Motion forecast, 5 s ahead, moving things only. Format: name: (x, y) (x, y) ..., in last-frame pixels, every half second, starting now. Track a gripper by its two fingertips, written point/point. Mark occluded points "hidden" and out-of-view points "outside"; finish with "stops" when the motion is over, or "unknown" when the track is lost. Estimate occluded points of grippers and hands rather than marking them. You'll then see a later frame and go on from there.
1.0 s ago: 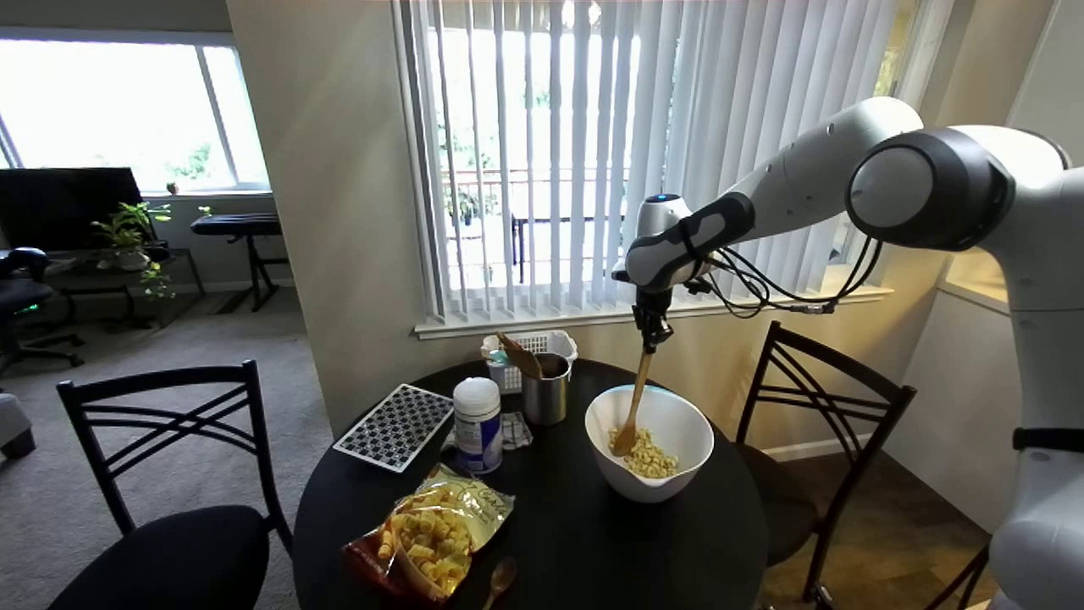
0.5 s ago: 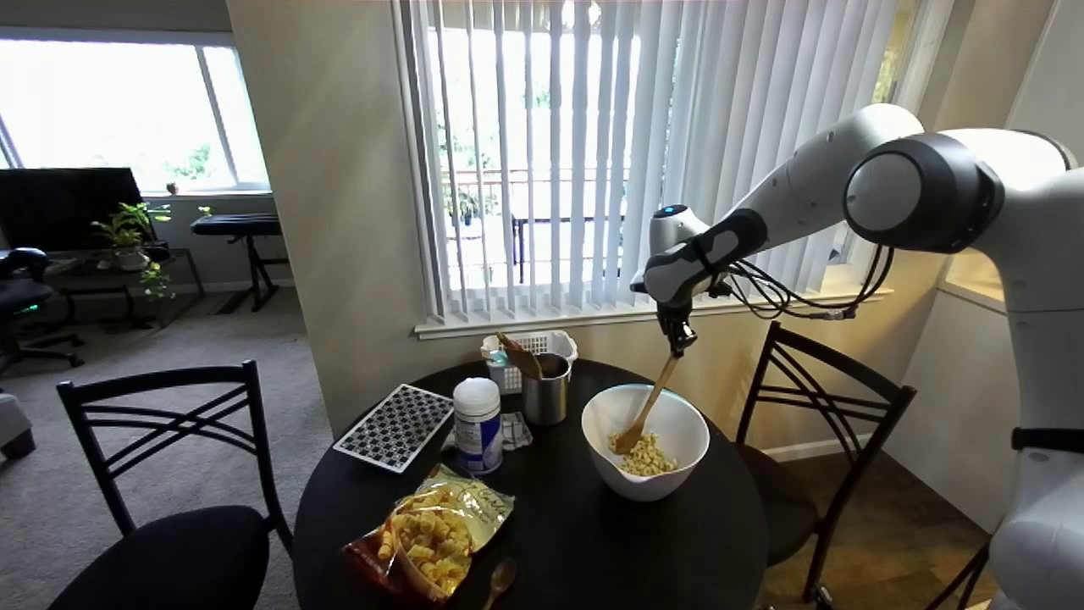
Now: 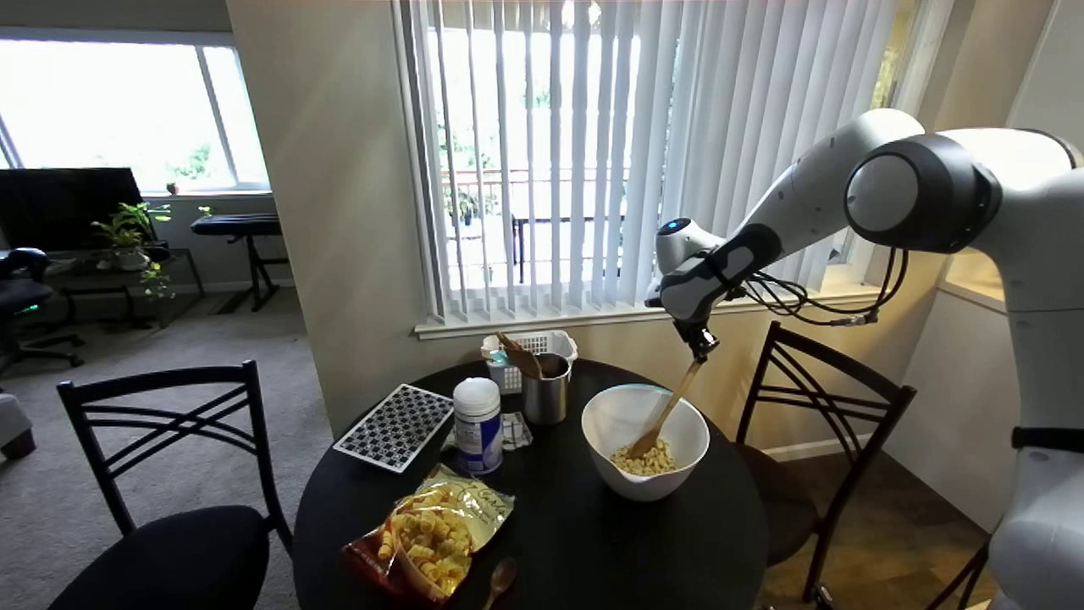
wooden slotted spoon: (666, 412) (673, 418) (674, 422) (660, 421) (647, 422) (636, 424) (632, 417) (630, 405) (631, 402) (633, 407) (626, 413)
gripper: (700, 359)/(703, 361) (708, 363)/(712, 364) (693, 361)/(697, 362) (668, 362)/(672, 363) (646, 368)/(650, 369) (634, 370)/(638, 371) (624, 367)/(627, 368) (623, 351)/(626, 353) stops

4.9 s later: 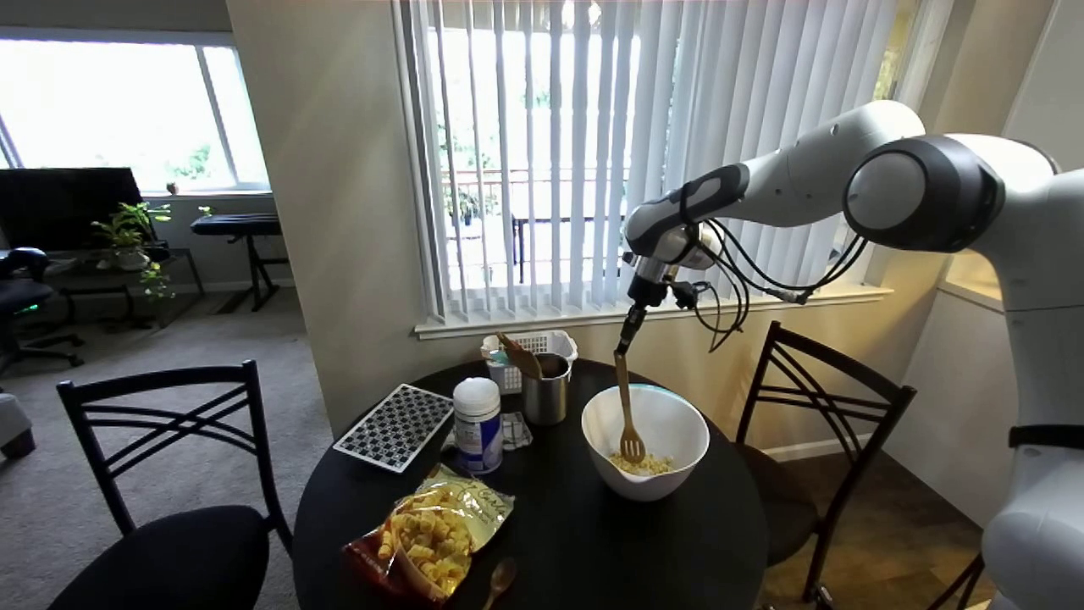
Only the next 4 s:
wooden slotted spoon: (627, 412) (619, 420) (626, 427) (633, 436) (650, 446) (666, 455) (666, 464) stops
gripper: (623, 352)/(622, 353) (618, 358)/(618, 359) (629, 375)/(628, 377) (647, 395)/(646, 397) (683, 419)/(683, 421) (712, 428)/(713, 431) (719, 435)/(723, 444) stops

